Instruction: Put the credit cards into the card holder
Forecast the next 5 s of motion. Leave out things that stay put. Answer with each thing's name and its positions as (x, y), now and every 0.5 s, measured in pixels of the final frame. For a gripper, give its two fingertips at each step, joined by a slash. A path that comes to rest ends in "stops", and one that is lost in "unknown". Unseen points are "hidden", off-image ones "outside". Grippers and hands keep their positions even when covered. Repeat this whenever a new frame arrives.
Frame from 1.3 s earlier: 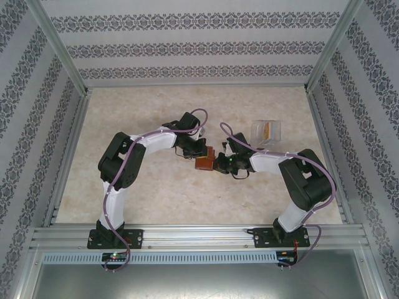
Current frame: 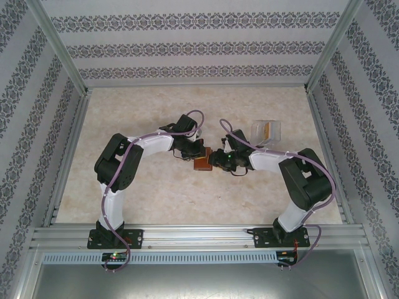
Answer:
brown leather card holder: (203, 159) (201, 158) (199, 158) (199, 158) (199, 158) (199, 158) (199, 158) (198, 158) (198, 158) (196, 157) (193, 156)
robot's left gripper: (204, 156)/(205, 156) (204, 156)/(204, 155) (200, 154)/(200, 154) (200, 155)/(200, 155) (200, 155)/(200, 155) (199, 156)/(199, 156) (199, 156)/(199, 156) (199, 156)/(199, 156) (199, 157)/(199, 157) (196, 156)/(197, 156) (190, 154)/(192, 152)
robot's right gripper: (209, 162)/(215, 165) (208, 166)/(209, 166) (208, 166)/(208, 166) (208, 166)/(208, 166) (208, 165)/(208, 166) (208, 165)/(208, 165) (209, 164)/(210, 165) (202, 149)/(203, 149) (202, 155)/(202, 155) (199, 155)/(200, 155) (195, 153)/(196, 153)

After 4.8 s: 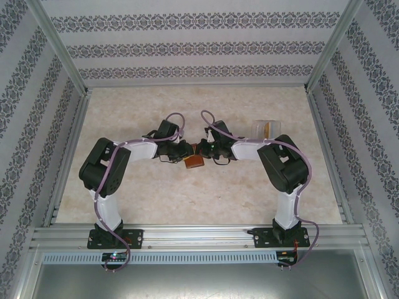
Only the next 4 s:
robot's left gripper: (191, 156)/(194, 154) (183, 154)/(186, 152) (170, 149)/(175, 147) (156, 151)/(169, 145) (125, 145)/(146, 139) (117, 149)/(140, 150) (120, 143)/(141, 144) (118, 141)/(139, 141) (118, 141)/(139, 141)
robot's right gripper: (196, 153)/(197, 153) (195, 153)/(196, 154) (195, 153)/(197, 153) (192, 157)/(194, 158) (203, 133)/(213, 132) (247, 144)/(271, 141) (260, 144)/(282, 144) (260, 135)/(281, 135) (258, 135)/(279, 136)

